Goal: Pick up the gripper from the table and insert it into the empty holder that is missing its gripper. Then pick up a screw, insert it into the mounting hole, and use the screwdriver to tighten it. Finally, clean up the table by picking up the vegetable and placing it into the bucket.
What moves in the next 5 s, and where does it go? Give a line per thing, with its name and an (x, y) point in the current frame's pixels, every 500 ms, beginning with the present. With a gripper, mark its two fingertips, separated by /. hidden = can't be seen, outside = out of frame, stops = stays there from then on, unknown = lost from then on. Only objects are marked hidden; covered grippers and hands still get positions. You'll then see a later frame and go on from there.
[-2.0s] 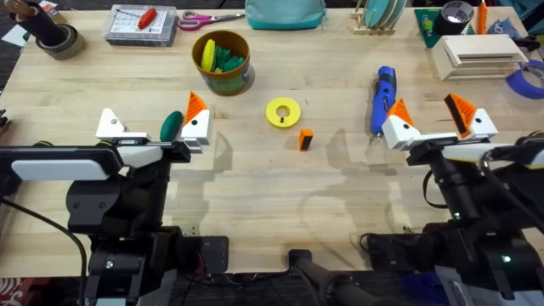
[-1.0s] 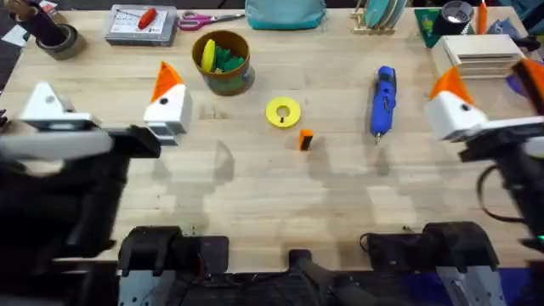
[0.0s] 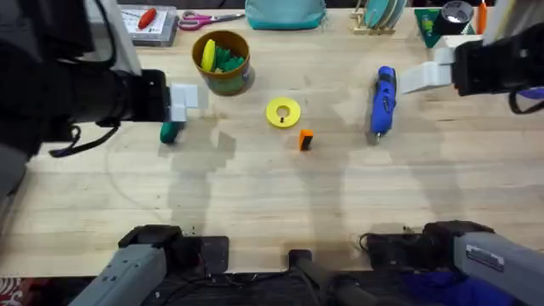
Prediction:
green toy cucumber: (172, 127) (172, 127) (172, 127) (172, 127) (167, 127) (151, 123) (145, 120) (139, 116) (139, 116) (134, 113) (133, 112)
left gripper: (109, 88)/(189, 94) (128, 95)/(201, 104) (117, 105)/(181, 115) (124, 115)/(182, 129) (134, 118)/(185, 132) (140, 116)/(163, 127) (138, 111)/(164, 123) (136, 107)/(165, 119) (95, 75)/(140, 83) (48, 65)/(106, 72) (45, 63)/(135, 67)

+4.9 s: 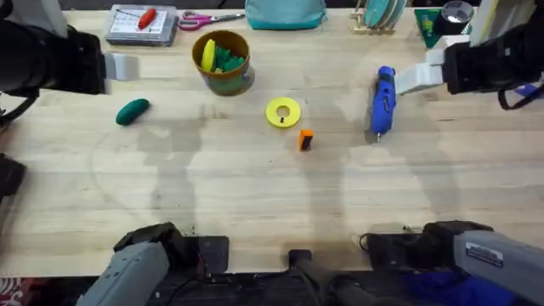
left gripper: (42, 63)/(130, 68) (55, 61)/(153, 64) (18, 36)/(140, 20) (2, 23)/(122, 2) (7, 37)/(128, 22) (26, 51)/(154, 38) (54, 66)/(172, 52) (101, 77)/(201, 72) (130, 88)/(220, 92) (167, 99)/(246, 119) (189, 107)/(260, 143)

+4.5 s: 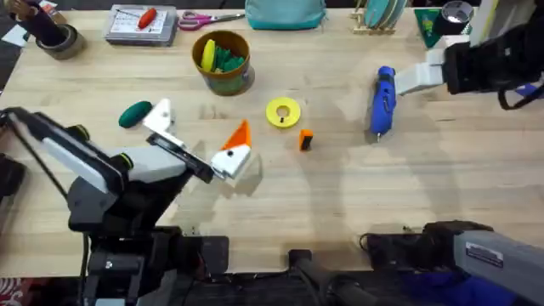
left gripper: (167, 99)/(246, 119) (189, 107)/(260, 143) (212, 116)/(273, 166) (221, 120)/(279, 176) stops
right gripper: (405, 86)/(476, 80) (405, 86)/(476, 80) (405, 86)/(476, 80) (405, 86)/(476, 80) (405, 86)/(476, 80) (405, 86)/(476, 80) (394, 89)/(457, 85) (364, 98)/(416, 97) (335, 108)/(386, 106) (306, 117)/(357, 115) (293, 127)/(341, 126)

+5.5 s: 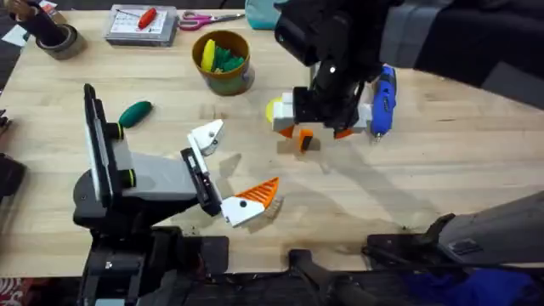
orange gripper finger with black pad: (306, 140) (306, 140) (306, 140) (306, 140) (306, 140) (315, 110) (323, 41) (313, 8) (277, 27) (275, 41) (271, 65)
right gripper: (290, 138)/(334, 139) (288, 145)/(330, 145) (297, 144)/(319, 145) (302, 143)/(311, 144) (302, 143)/(311, 144) (314, 113)/(324, 115) (320, 42)/(329, 46) (313, 8)/(319, 15) (285, 28)/(289, 43) (290, 44)/(291, 59) (288, 66)/(288, 82)

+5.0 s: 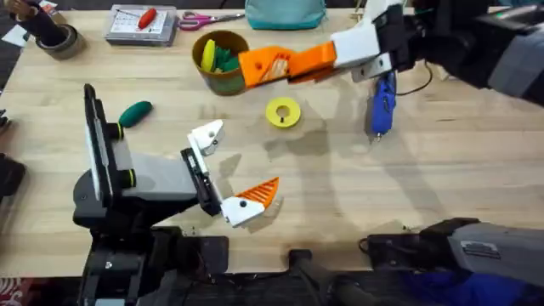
orange gripper finger with black pad: (271, 65) (274, 101) (271, 110) (262, 113) (265, 126) (267, 129) (263, 136) (259, 143) (256, 149) stops
right gripper: (288, 66)/(288, 82) (287, 99)/(288, 112) (283, 109)/(285, 121) (275, 110)/(276, 122) (278, 122)/(280, 134) (280, 127)/(283, 139) (276, 134)/(279, 145) (272, 141)/(275, 151) (269, 146)/(272, 156) stops

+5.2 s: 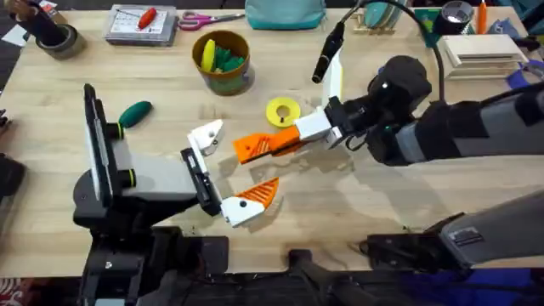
orange gripper finger with black pad: (256, 146) (252, 150) (248, 148) (244, 144) (241, 142) (240, 142) (237, 142) (235, 141) (229, 138) (225, 137) (224, 135)
right gripper: (269, 144)/(272, 155) (264, 147)/(268, 158) (260, 145)/(264, 156) (257, 141)/(260, 153) (253, 139)/(257, 151) (252, 140)/(256, 152) (249, 139)/(253, 152) (245, 138)/(250, 151) (239, 135)/(244, 148) (234, 133)/(239, 146) (231, 131)/(236, 144)

